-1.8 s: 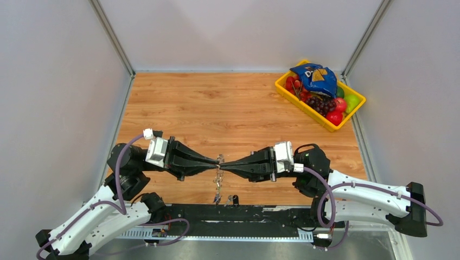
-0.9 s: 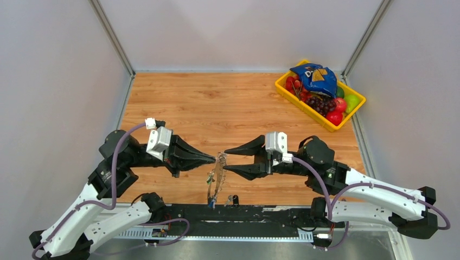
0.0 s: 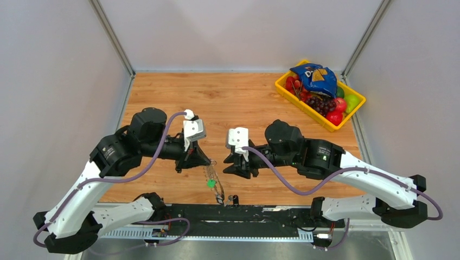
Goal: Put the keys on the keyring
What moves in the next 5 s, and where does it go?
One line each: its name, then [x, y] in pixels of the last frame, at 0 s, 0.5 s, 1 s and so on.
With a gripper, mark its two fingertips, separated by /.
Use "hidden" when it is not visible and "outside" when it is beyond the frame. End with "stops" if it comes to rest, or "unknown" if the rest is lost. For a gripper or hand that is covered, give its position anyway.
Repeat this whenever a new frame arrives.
large metal keyring with tagged keys: [214, 182] [215, 182] [218, 176] [223, 177] [218, 173] [217, 174] [217, 177] [215, 175] [218, 171] [224, 168] [221, 159]
robot's left gripper: [210, 163]/[210, 163] [213, 166]/[213, 166] [213, 166]/[213, 166] [209, 158]/[209, 174] [212, 147]/[213, 163] [213, 151]/[213, 160] [214, 153]/[214, 163] [214, 154]/[214, 161] [214, 158]/[214, 158] [218, 150]/[218, 150] [217, 144]/[217, 144]
robot's right gripper: [224, 170]/[224, 162] [218, 165]/[219, 161] [217, 165]/[217, 165] [223, 163]/[223, 163] [219, 162]/[219, 162] [219, 163]/[219, 163] [218, 163]/[218, 163] [215, 161]/[215, 161] [215, 160]/[215, 160] [220, 162]/[221, 153] [238, 159]/[245, 144]

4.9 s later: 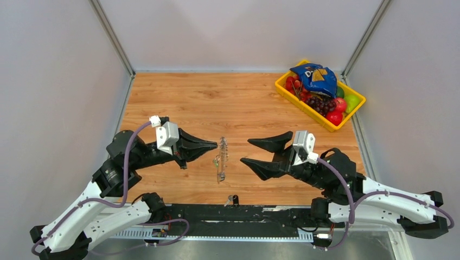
large metal keyring with tagged keys: [222, 159] [213, 152] [206, 151] [200, 154] [193, 152] stops
robot's left gripper: [217, 145]/[217, 145] [210, 138]/[210, 138] [198, 135]/[198, 135] [189, 136]/[189, 136] [187, 135]/[187, 135] stops
robot's right gripper: [239, 159]/[246, 142] [234, 179]/[243, 168] [236, 202]/[242, 196] [226, 205]/[233, 202] [224, 201]/[232, 200] [227, 199]/[235, 199] [228, 197]/[236, 197] [232, 193]/[234, 193] [233, 190]/[233, 190] [226, 199]/[234, 198] [226, 205]/[236, 205]

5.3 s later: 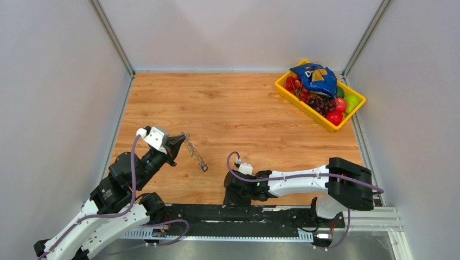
large metal keyring with tagged keys: [195, 152] [193, 152] [196, 152] [195, 152] [195, 152] [201, 153] [208, 161] [213, 161] [212, 154] [208, 151] [204, 150]
key with black tag: hidden [232, 200] [232, 200] [232, 200] [230, 194] [226, 169] [224, 154] [220, 153] [216, 150] [211, 148] [207, 143]
robot's left gripper: [185, 136]/[185, 136] [185, 136]/[185, 136] [186, 136]/[186, 136] [186, 136]/[186, 136] [186, 136]/[186, 136] [193, 137]/[193, 137] [205, 146]/[205, 146] [209, 146]/[209, 146] [206, 142]/[206, 142] [202, 137]/[202, 137] [201, 136]/[201, 136]
robot's right gripper: [225, 202]/[235, 203] [231, 195]/[238, 197] [233, 196]/[236, 196] [234, 199]/[234, 199] [231, 192]/[231, 192] [227, 167]/[227, 167] [225, 150]/[225, 150] [222, 150]/[222, 150] [217, 146]/[217, 146] [212, 145]/[212, 145] [208, 140]/[208, 140]

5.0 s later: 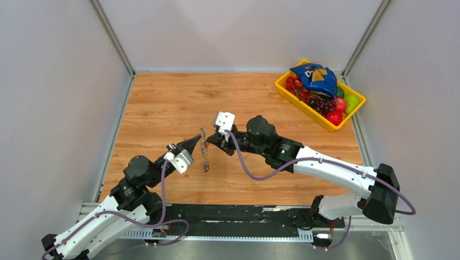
large metal keyring with tagged keys: [204, 150] [207, 149] [204, 149] [204, 150] [202, 151] [201, 150] [201, 149] [201, 151] [202, 156] [203, 158] [204, 163]
robot's left gripper: [201, 136]/[201, 136] [201, 136]/[201, 136] [200, 136]/[200, 136] [200, 137]/[200, 137] [199, 137]/[199, 137] [198, 137]/[198, 137] [197, 136]/[197, 136] [197, 138]/[197, 138] [198, 140]/[198, 140] [198, 141]/[198, 141] [197, 146]/[197, 146]
robot's right gripper: [207, 139]/[207, 139] [206, 136]/[206, 136] [206, 135]/[206, 135] [206, 134]/[206, 134] [205, 134]/[205, 134] [203, 133]/[203, 133] [202, 134]/[202, 134] [201, 137]/[201, 137] [204, 143]/[206, 139] [215, 146]/[217, 134] [211, 152]/[212, 139]

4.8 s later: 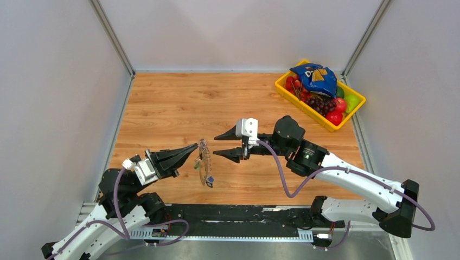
large metal keyring with tagged keys: [204, 163] [203, 163] [203, 166] [200, 163] [206, 175] [212, 187] [214, 187] [212, 188] [211, 189] [211, 188] [208, 193]
key with black tag: [203, 150] [203, 152] [202, 154] [200, 153] [208, 165] [217, 177] [221, 181] stops
robot's left gripper: [197, 145]/[197, 145] [197, 146]/[197, 146] [197, 146]/[197, 146] [196, 147]/[196, 147] [185, 149]/[188, 157] [204, 158]/[205, 168] [207, 174]/[206, 182] [205, 171]/[205, 180] [206, 171]/[206, 179] [207, 173]/[207, 176] [207, 174]/[207, 174]
robot's right gripper: [213, 151]/[214, 139] [208, 151]/[208, 140] [201, 153]/[201, 146] [199, 151]/[199, 151] [204, 157]/[204, 157] [212, 173]/[212, 173] [213, 177]/[213, 177] [211, 180]/[211, 180] stops

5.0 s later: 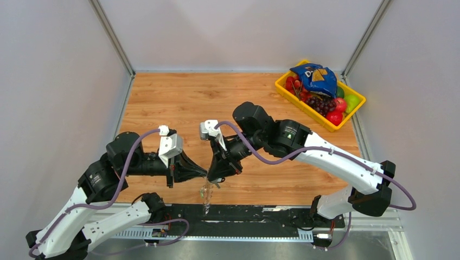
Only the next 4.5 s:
large metal keyring with tagged keys: [208, 193] [206, 180] [205, 178] [204, 175] [202, 167] [199, 165] [189, 159] [183, 160] [177, 168] [180, 161]
key with black tag: [218, 181] [207, 171] [205, 167] [203, 163] [199, 156] [198, 149] [187, 146] [179, 152] stops
robot's left gripper: [207, 174]/[207, 174] [202, 169]/[202, 169] [202, 165]/[202, 165] [200, 161]/[200, 161] [193, 152]/[193, 152] [190, 142]/[190, 142] [177, 139]/[177, 139] [167, 144]/[167, 144] stops
robot's right gripper: [208, 178]/[208, 178] [215, 178]/[214, 172] [210, 173]/[209, 167] [204, 168]/[204, 163] [204, 147]/[206, 135] [206, 143]/[209, 129] [195, 141]/[197, 129] [182, 146]/[183, 137] [174, 146]/[175, 138] [172, 146]/[172, 141]

